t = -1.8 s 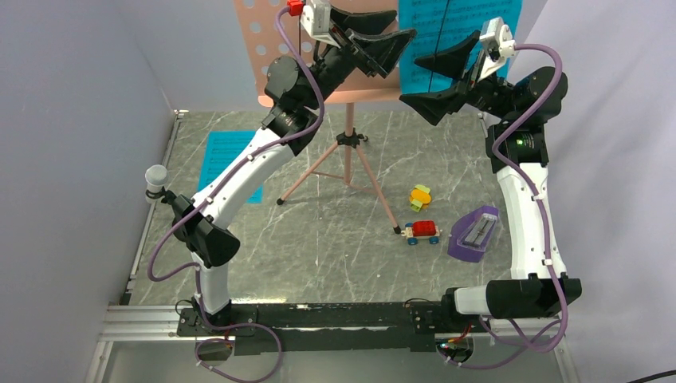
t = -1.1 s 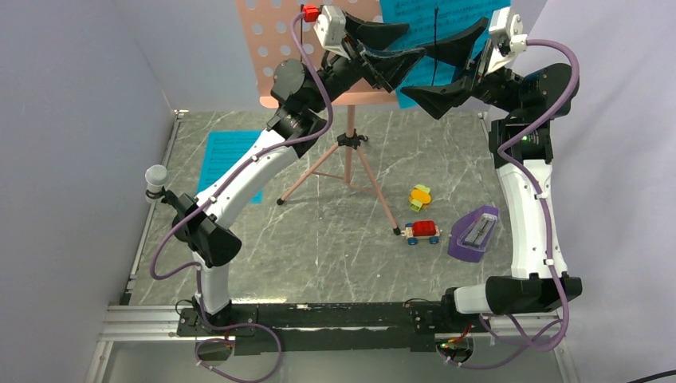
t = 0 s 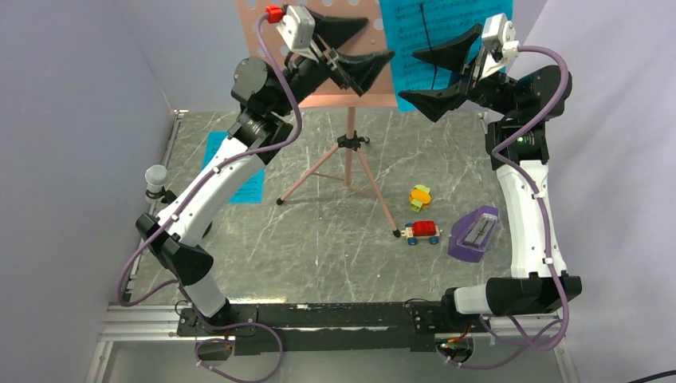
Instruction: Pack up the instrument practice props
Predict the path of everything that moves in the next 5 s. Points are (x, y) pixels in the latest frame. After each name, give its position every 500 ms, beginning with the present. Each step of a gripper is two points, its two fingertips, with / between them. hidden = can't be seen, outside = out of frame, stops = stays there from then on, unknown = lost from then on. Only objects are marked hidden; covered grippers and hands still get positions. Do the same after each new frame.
blue sheet of music: (448, 40) (447, 42) (450, 42) (468, 44) (507, 64) (490, 161) (479, 210) (478, 208) (478, 208) (478, 207) (465, 190)
robot's left gripper: (366, 19)/(391, 48) outside outside outside/(421, 31) (403, 13)/(424, 51) (395, 29)/(415, 67) (330, 77)/(350, 118) (316, 125)/(334, 162) (309, 130)/(328, 167) (306, 133)/(325, 169) (314, 136)/(331, 171)
robot's right gripper: (399, 91)/(412, 53) (398, 101)/(409, 61) (396, 103)/(407, 63) (396, 103)/(406, 63) (394, 104)/(405, 64) (395, 105)/(410, 65) (428, 140)/(463, 103) (438, 209)/(454, 185) (440, 221)/(445, 198) (449, 210)/(450, 208) (457, 177)/(457, 177)

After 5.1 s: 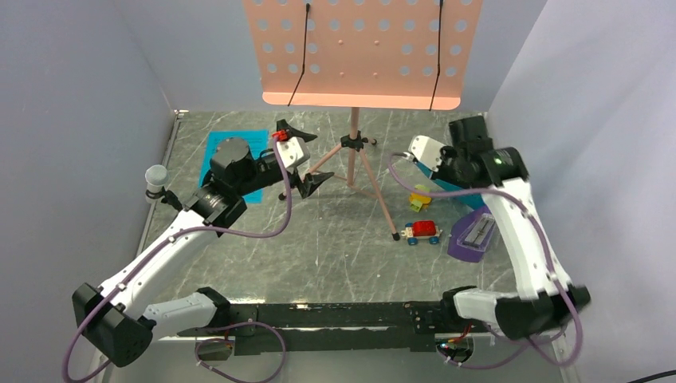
blue sheet of music: (463, 186) (425, 198) (413, 203) (403, 185) (358, 167) (276, 167) (247, 167) (232, 164) stops
robot's left gripper: (317, 137)/(333, 171) (348, 146)/(355, 180) (366, 167)/(366, 199) (377, 180)/(378, 196) (337, 168)/(337, 168) (255, 156)/(255, 156) (233, 152)/(233, 152) (210, 144)/(210, 144) (208, 151)/(211, 153) (207, 127)/(233, 142) (306, 155)/(319, 175)
robot's right gripper: (460, 174)/(460, 174) (463, 183)/(463, 183) (447, 163)/(447, 163) (442, 159)/(442, 159) (416, 188)/(438, 153) (403, 174)/(422, 140) (398, 171)/(416, 135) (402, 176)/(421, 139) (399, 182)/(417, 146) (394, 213)/(411, 183) (390, 199)/(404, 190)

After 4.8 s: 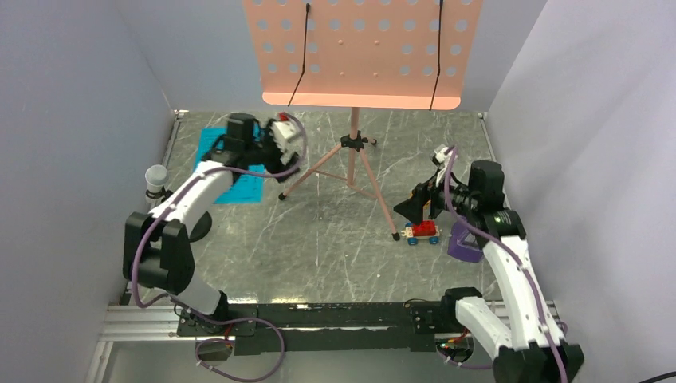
pink tripod music stand: (358, 97) (357, 100) (355, 103) (355, 104) (355, 104) (355, 105) (355, 106) (357, 108) (359, 111) stops
robot's left gripper: (284, 147)/(299, 169) (312, 148)/(327, 166) (310, 148)/(324, 167) (307, 156)/(320, 176) (304, 164)/(316, 184) stops
robot's right gripper: (394, 207)/(411, 191) (378, 182)/(390, 174) (352, 208)/(362, 191) (373, 164)/(382, 163) (365, 143)/(367, 148) (358, 142)/(359, 145) (358, 142)/(359, 145) (359, 148)/(359, 148) (362, 157)/(362, 156) (362, 161)/(362, 160) (375, 189)/(372, 168)

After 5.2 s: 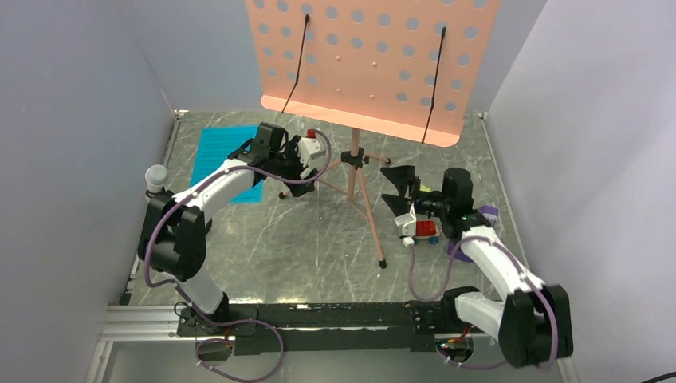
pink tripod music stand: (362, 115) (361, 111) (361, 100) stops
robot's right gripper: (382, 195)/(380, 170) (371, 176)/(386, 155) (365, 166)/(374, 161) (380, 158)/(389, 162) (371, 136)/(378, 139) (367, 141)/(372, 141) (368, 150)/(374, 149) (371, 156)/(381, 159) (371, 132)/(381, 137) (368, 138)/(376, 142) (368, 139)/(377, 144)

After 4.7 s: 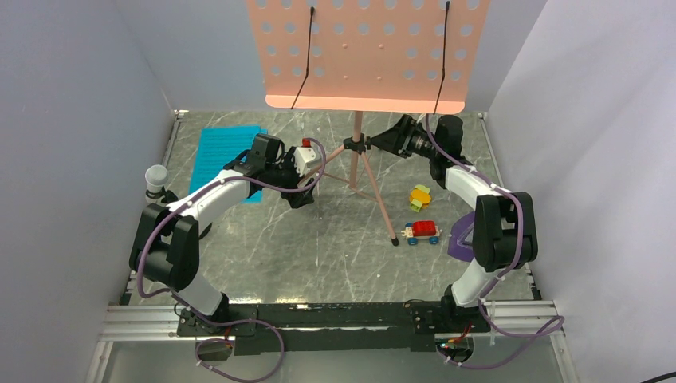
pink tripod music stand: (362, 99) (362, 101) (361, 106) (360, 116) (363, 117) (363, 116) (368, 120) stops
robot's right gripper: (368, 140)/(377, 144) (369, 135)/(377, 140) (369, 137)/(377, 142) (370, 154)/(377, 153) (371, 160)/(374, 155) (363, 157)/(363, 157) (368, 166)/(369, 165) (374, 182)/(370, 165) (392, 185)/(407, 154) (386, 180)/(400, 172) (379, 164)/(382, 166)

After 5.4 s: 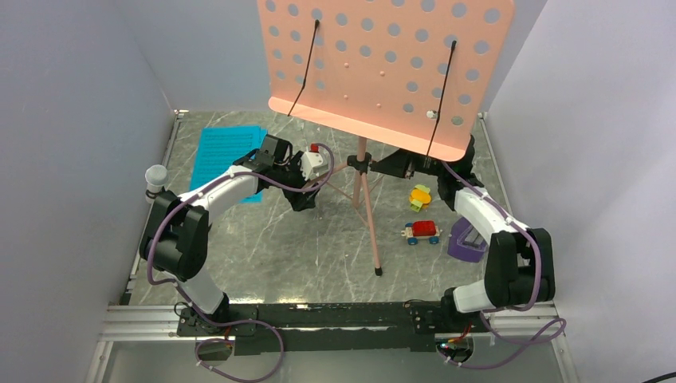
robot's right gripper: (372, 166)/(374, 167) (366, 169)/(366, 169) (367, 178)/(367, 176) (376, 187)/(379, 168) (374, 194)/(392, 172) (369, 174)/(381, 166) (367, 176)/(378, 169) (370, 183)/(381, 176) (388, 168)/(402, 162) (366, 170)/(374, 153) (345, 158)/(351, 143)

